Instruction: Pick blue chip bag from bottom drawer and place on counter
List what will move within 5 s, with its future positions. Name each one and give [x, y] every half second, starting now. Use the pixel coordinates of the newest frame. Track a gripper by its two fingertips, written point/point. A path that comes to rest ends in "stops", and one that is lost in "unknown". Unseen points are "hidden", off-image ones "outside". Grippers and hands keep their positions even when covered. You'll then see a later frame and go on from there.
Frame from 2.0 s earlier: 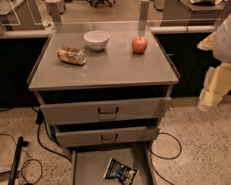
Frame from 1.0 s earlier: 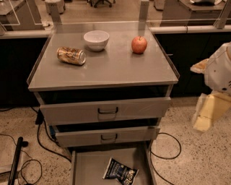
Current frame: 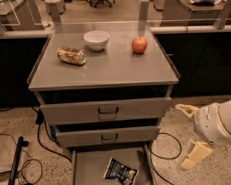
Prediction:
robot gripper: [175, 107]/[182, 168] [171, 111]/[177, 172] [164, 122]/[168, 179] [161, 135]/[163, 184] [160, 146]/[161, 184] [153, 145]/[152, 184] [151, 146]/[149, 184] [150, 148]/[147, 184] [149, 149]/[145, 184] [148, 151]/[143, 184] [143, 152]/[139, 184]

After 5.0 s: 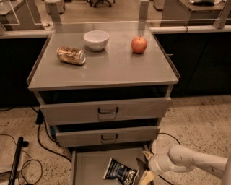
robot gripper: [143, 152]/[139, 184] [134, 155]/[132, 184] [130, 160]/[128, 184] [128, 163]/[126, 184] [127, 163]/[124, 184] [127, 163]/[123, 184] [127, 165]/[122, 184] [123, 169]/[119, 183] [123, 169]/[119, 181] [123, 170]/[120, 179] [125, 169]/[123, 177]

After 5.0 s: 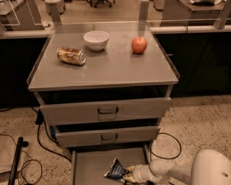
blue chip bag: [122, 172] [125, 168] [129, 164] [133, 156] [138, 145] [137, 145] [136, 144] [136, 140] [140, 129] [145, 108] [148, 96]
robot gripper: [125, 169]/[123, 177] [130, 164]/[127, 173] [133, 160]/[131, 169] [138, 153]/[135, 162] [143, 142]/[140, 151] [141, 141]/[139, 151] [139, 140]/[139, 151] [140, 135]/[141, 148] [145, 125]/[146, 139] [150, 103]/[150, 119] [154, 91]/[154, 107]

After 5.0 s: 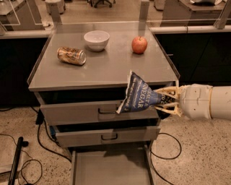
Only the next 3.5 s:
blue chip bag: [148, 96] [140, 79] [130, 61] [127, 53] [126, 50] [126, 54] stops
robot gripper: [154, 91]/[154, 107] [145, 74]/[144, 89] [138, 56]/[136, 70] [136, 48]/[132, 60] [136, 46]/[130, 56] [136, 50]/[130, 61] stops

